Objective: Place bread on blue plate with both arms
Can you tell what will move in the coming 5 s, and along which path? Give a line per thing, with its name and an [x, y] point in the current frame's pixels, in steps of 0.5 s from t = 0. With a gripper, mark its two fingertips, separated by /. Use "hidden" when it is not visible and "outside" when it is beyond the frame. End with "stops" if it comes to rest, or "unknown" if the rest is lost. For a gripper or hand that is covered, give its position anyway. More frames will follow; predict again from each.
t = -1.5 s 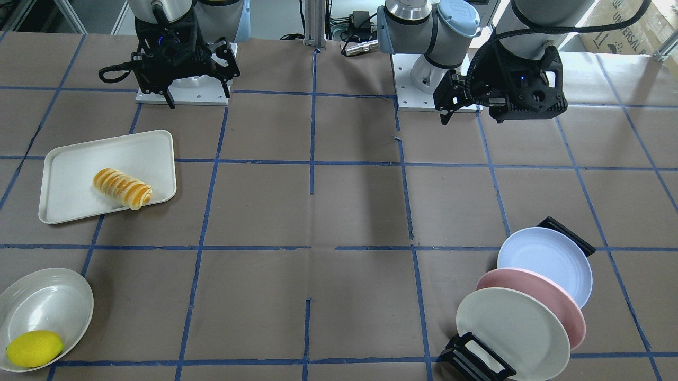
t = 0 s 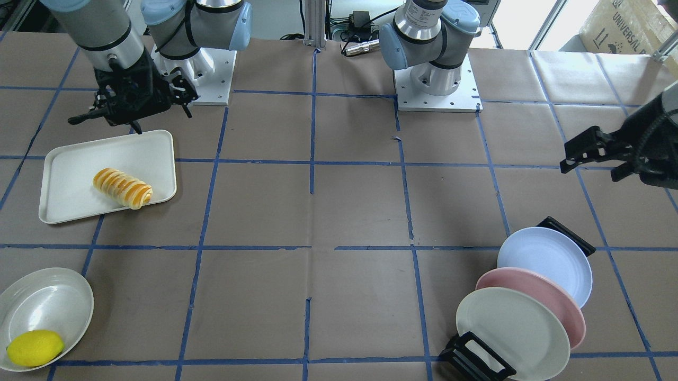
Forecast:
striped bread roll: [123, 187] [123, 187] [123, 187] [123, 187] [125, 170] [127, 152] [135, 133] [163, 115] [176, 114] [186, 115] [210, 152]
blue plate: [545, 268] [545, 268] [545, 268] [545, 268] [547, 259] [549, 250] [540, 232] [492, 186] [408, 195] [316, 214] [296, 227]
robot's left gripper: [609, 176]/[562, 169] [631, 238]/[595, 227] [610, 283]/[583, 272] [583, 286]/[564, 278] [572, 279]/[569, 277] [580, 273]/[577, 272] [585, 241]/[582, 240] [537, 190]/[533, 188] [436, 195]/[432, 193] [349, 217]/[345, 215] [326, 231]/[322, 230]
robot's right gripper: [189, 116]/[143, 131] [142, 152]/[103, 170] [145, 164]/[110, 183] [143, 177]/[108, 197] [138, 186]/[112, 200] [131, 162]/[122, 165] [131, 124]/[124, 126] [164, 105]/[157, 106] [186, 107]/[180, 108] [188, 108]/[182, 109] [208, 139]/[202, 140]

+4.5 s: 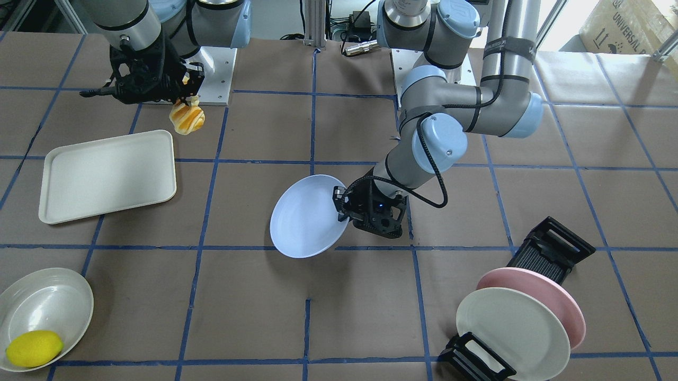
striped bread roll: [186, 115] [211, 155] [248, 205] [270, 228] [272, 236] stops
blue plate: [309, 216] [295, 227] [292, 232] stops
robot's left gripper: [345, 219]/[341, 217] [326, 231]/[322, 230] [366, 230]/[339, 224] [432, 183]/[391, 181] [470, 140]/[421, 140] [492, 137]/[442, 139] [504, 138]/[453, 141] [508, 134]/[455, 137] [510, 136]/[457, 139] [506, 128]/[453, 131] [503, 125]/[451, 128]
robot's right gripper: [189, 109]/[183, 110] [210, 142]/[204, 144] [242, 191]/[237, 192] [273, 226]/[268, 227] [291, 229]/[269, 235] [294, 222]/[255, 233] [254, 191]/[209, 199] [192, 129]/[139, 136] [192, 95]/[139, 104] [199, 95]/[147, 105] [199, 96]/[148, 106]

